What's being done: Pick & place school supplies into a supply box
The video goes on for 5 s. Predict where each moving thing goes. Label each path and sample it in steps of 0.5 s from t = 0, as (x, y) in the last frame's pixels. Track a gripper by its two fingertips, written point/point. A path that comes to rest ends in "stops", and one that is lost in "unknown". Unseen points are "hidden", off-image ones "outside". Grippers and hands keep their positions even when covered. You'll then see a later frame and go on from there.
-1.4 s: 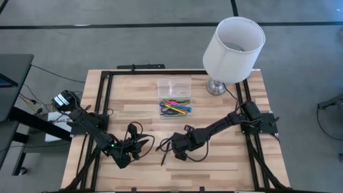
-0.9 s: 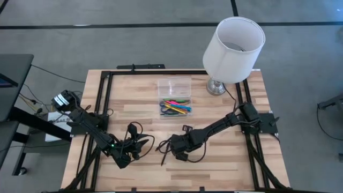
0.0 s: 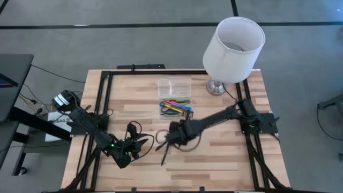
robot's left gripper: (148, 135)/(148, 139) (148, 134)/(148, 138) (147, 134)/(148, 138) (147, 134)/(148, 138) (149, 135)/(149, 139) (159, 136)/(159, 141) (168, 142)/(167, 147) (164, 138)/(165, 142) (165, 139)/(165, 144) (166, 140)/(166, 144) (164, 136)/(164, 138)
robot's right gripper: (183, 124)/(183, 124) (179, 107)/(179, 107) (178, 109)/(178, 106) (175, 111)/(176, 106) (184, 119)/(185, 114) (198, 132)/(198, 126) (201, 139)/(200, 134) (202, 141)/(201, 136) stops

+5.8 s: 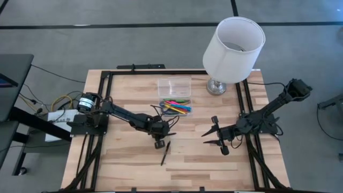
black pen: (165, 135) (165, 135) (162, 135) (153, 137) (154, 139) (154, 139) (159, 139) (169, 118) (177, 105) stops
robot's left gripper: (160, 135)/(160, 136) (160, 137)/(160, 138) (157, 137)/(157, 138) (150, 134)/(150, 135) (149, 134)/(149, 135) (150, 134)/(150, 135) (156, 131)/(156, 132) (166, 114)/(166, 115) (175, 105)/(175, 106) (171, 102)/(172, 105) (169, 105)/(170, 110)

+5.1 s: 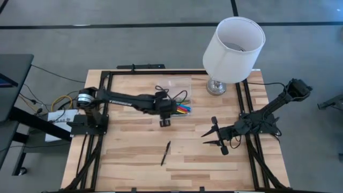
black pen: (166, 153) (166, 153) (166, 153) (166, 153) (166, 153) (167, 153) (170, 151) (177, 148) hidden hidden hidden
robot's left gripper: (169, 106)/(170, 111) (156, 120)/(157, 125) (144, 125)/(146, 130) (140, 129)/(142, 135) stops
robot's right gripper: (203, 143)/(201, 137) (194, 143)/(193, 137) (172, 155)/(170, 150) (165, 157)/(162, 153) (165, 157)/(163, 153) (167, 154)/(166, 151) (170, 152)/(170, 150) (177, 149)/(177, 148) (192, 142)/(192, 141) (191, 140)/(191, 140) (188, 136)/(188, 135)

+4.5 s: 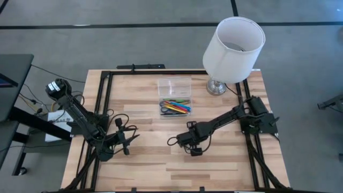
clear plastic supply box: (175, 98) (175, 98) (175, 98) (175, 98) (175, 98) (175, 98) (175, 99) (174, 106) (173, 118) (174, 125) (174, 129)
black pen: (176, 104) (176, 104) hidden hidden hidden hidden hidden hidden hidden (176, 132) (176, 133)
black pen: hidden hidden hidden hidden hidden hidden (166, 109) (167, 116) (169, 133) (175, 142) (178, 146)
dark pen: (174, 112) (174, 112) hidden hidden hidden hidden hidden hidden hidden hidden (178, 143)
robot's left gripper: (138, 129)/(140, 134) (138, 129)/(140, 134) (138, 129)/(140, 134) (138, 129)/(140, 134) (138, 129)/(140, 134) (138, 128)/(139, 133) (138, 128)/(139, 133) (138, 128)/(139, 133) (138, 127)/(139, 132) (138, 122)/(140, 126) (139, 113)/(141, 117)
robot's right gripper: (191, 140)/(191, 140) (188, 135)/(188, 135) (179, 114)/(179, 113) (177, 106)/(177, 104) (174, 108)/(174, 105) (171, 110)/(171, 106) (173, 115)/(173, 112) (175, 123)/(174, 120) (177, 138)/(175, 135) (177, 142)/(176, 139) (179, 146)/(179, 142)

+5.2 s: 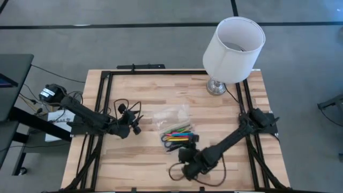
clear plastic supply box: (174, 129) (174, 129) (174, 129) (172, 128) (170, 128) (169, 127) (167, 130) stops
black pen: (176, 133) (176, 133) (176, 133) (175, 132) (173, 131) (171, 130) (167, 132) (163, 133) stops
black pen: (178, 146) (178, 146) (178, 146) (179, 144) (180, 141) (179, 139) (176, 137) (172, 135) (171, 133) stops
dark pen: (178, 143) (178, 143) (178, 143) (178, 141) (178, 139) (177, 137) (173, 136) (170, 135) (169, 134) stops
robot's left gripper: (141, 111)/(143, 115) (142, 108)/(145, 112) (147, 107)/(149, 111) (151, 109)/(152, 113) (153, 114)/(153, 119) (154, 121)/(153, 126) (154, 129)/(153, 134) (161, 131)/(160, 136) (164, 131)/(163, 136) stops
robot's right gripper: (183, 149)/(183, 146) (189, 152)/(190, 148) (193, 145)/(195, 142) (194, 141)/(196, 138) (192, 135)/(194, 133) (188, 131)/(190, 128) (181, 128)/(182, 125) (177, 124)/(178, 121) (179, 124)/(180, 121) (181, 124)/(183, 121) (178, 126)/(179, 123)

